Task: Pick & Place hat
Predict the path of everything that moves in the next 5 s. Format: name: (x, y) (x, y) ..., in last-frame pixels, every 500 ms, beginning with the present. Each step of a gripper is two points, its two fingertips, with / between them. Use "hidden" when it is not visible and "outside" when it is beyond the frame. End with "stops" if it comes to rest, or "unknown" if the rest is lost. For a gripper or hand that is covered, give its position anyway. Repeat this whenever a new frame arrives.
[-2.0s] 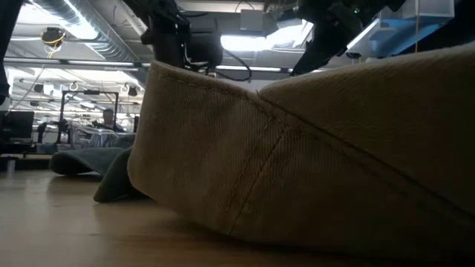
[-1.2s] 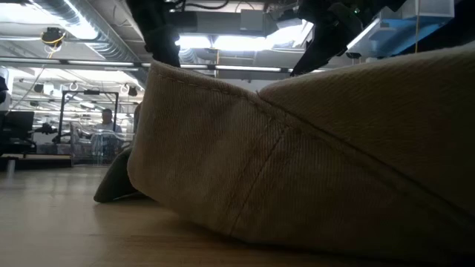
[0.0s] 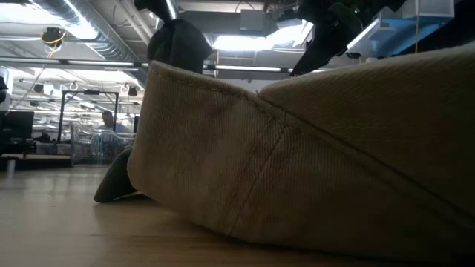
gray baseball cap: (178, 61) (152, 79) (151, 107) (149, 122) (148, 125) (148, 129) (146, 135) stops
robot's left gripper: (169, 25)/(169, 25) (150, 41)/(150, 41) (150, 72)/(150, 72) (146, 86)/(146, 86) (146, 88)/(146, 88) (147, 87)/(147, 89) (153, 83)/(153, 86) (208, 72)/(207, 71) (225, 84)/(219, 81) (253, 106)/(246, 104) (257, 116)/(249, 113)

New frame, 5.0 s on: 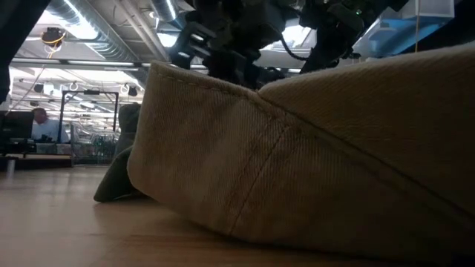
dark green baseball cap: (172, 163) (172, 163) (172, 163) (177, 163) hidden hidden hidden (231, 44) (232, 43) (232, 44) (249, 52)
robot's left gripper: (257, 116)/(249, 113) (264, 126)/(256, 123) (271, 127)/(256, 120) (261, 154)/(252, 151) (247, 144)/(247, 144) (245, 58)/(245, 58) (216, 26)/(216, 26) (219, 12)/(219, 12) (220, 7)/(220, 7) (220, 8)/(220, 8) (214, 23)/(218, 19)
robot's right gripper: (301, 76)/(299, 83) (301, 77)/(300, 84) (302, 77)/(300, 84) (306, 81)/(304, 87) (306, 81)/(304, 88) (300, 80)/(300, 84) (290, 83)/(291, 83) (274, 36)/(272, 42) (264, 23)/(264, 28) (265, 34)/(265, 34) (268, 41)/(268, 42)

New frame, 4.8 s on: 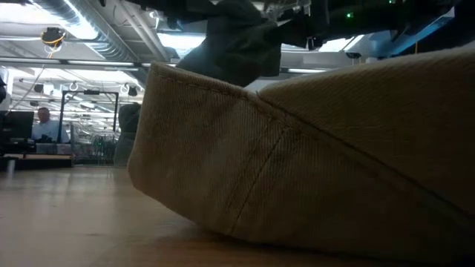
dark green baseball cap: (233, 46) (273, 61) (293, 65) (299, 63) (305, 60) (310, 56) (315, 53) (319, 50) (317, 50) (334, 42) (341, 38)
robot's left gripper: (218, 16)/(220, 13) (217, 21)/(219, 15) (240, 47)/(239, 40) (269, 45)/(264, 33) (276, 37)/(268, 22) (278, 37)/(270, 22) (283, 58)/(276, 44) (284, 56)/(278, 43) (286, 49)/(278, 34) (285, 49)/(277, 34) (287, 34)/(277, 18)
robot's right gripper: (266, 36)/(266, 36) (276, 57)/(276, 57) outside outside outside outside outside outside outside outside outside

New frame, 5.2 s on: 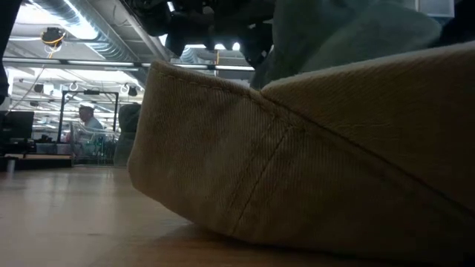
dark green baseball cap: (338, 40) (319, 31) (319, 45) (317, 48) (311, 49) (303, 49) (262, 59) (209, 75) (185, 76) (161, 78) (147, 80)
robot's left gripper: (290, 27)/(279, 11) (285, 8)/outside (285, 9)/outside (284, 9)/outside (281, 4)/outside (276, 4)/(274, 2) (251, 29)/(250, 27) (209, 32)/(208, 31) (182, 34)/(181, 34) (166, 45)/(165, 46) (162, 55)/(161, 55)
robot's right gripper: outside outside outside outside outside outside (298, 12)/(288, 28) (295, 29)/(291, 37) (293, 47)/(290, 54) (287, 63)/(286, 68) (287, 63)/(286, 68)

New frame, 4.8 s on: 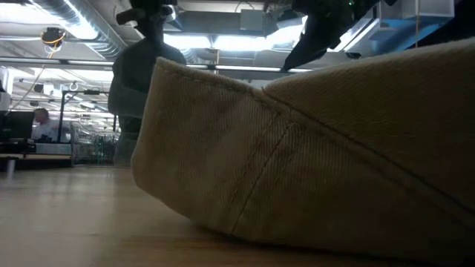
dark green baseball cap: (147, 79) (147, 81) (149, 87) (151, 95) (149, 100) (148, 105) (144, 113) (141, 121) (141, 124) stops
robot's left gripper: (162, 50)/(161, 51) (161, 56)/(161, 57) (160, 58)/(159, 58) (163, 64)/(162, 64) (162, 62)/(161, 62) (162, 69)/(161, 69) (155, 78)/(155, 79) (153, 90)/(151, 91) (155, 92)/(154, 93) (153, 90)/(152, 93) (160, 82)/(157, 88)

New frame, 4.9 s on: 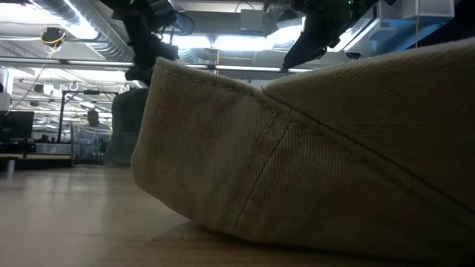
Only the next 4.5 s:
robot's left gripper: (158, 86)/(155, 91) (163, 75)/(162, 82) (211, 56)/(211, 52) (233, 57)/(228, 52) (227, 51)/(217, 46) (228, 52)/(218, 49) (229, 59)/(221, 58) (229, 60)/(221, 58) (228, 61)/(220, 60) (226, 65)/(218, 63)
robot's right gripper: (286, 61)/(285, 67) (286, 61)/(285, 67) (285, 60)/(284, 66) (293, 66)/(293, 74) (306, 76)/(309, 85) (391, 106)/(403, 111) (474, 147)/outside (442, 187)/(457, 186) (338, 163)/(339, 162) (305, 127)/(307, 130)

